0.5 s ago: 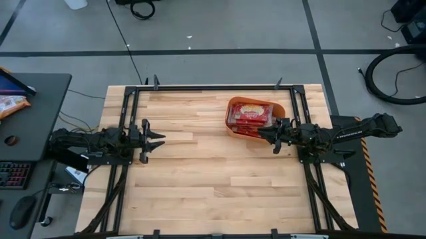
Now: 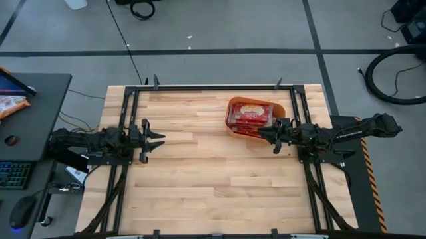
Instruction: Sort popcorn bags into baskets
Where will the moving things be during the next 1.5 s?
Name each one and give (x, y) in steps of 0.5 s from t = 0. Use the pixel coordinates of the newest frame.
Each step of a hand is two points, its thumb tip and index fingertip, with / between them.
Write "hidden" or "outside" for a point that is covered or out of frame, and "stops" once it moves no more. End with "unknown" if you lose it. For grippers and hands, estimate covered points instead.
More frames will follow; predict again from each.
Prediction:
human hand: outside (0, 232)/(3, 220) (4, 218)/(17, 202) (3, 220)/(16, 204)

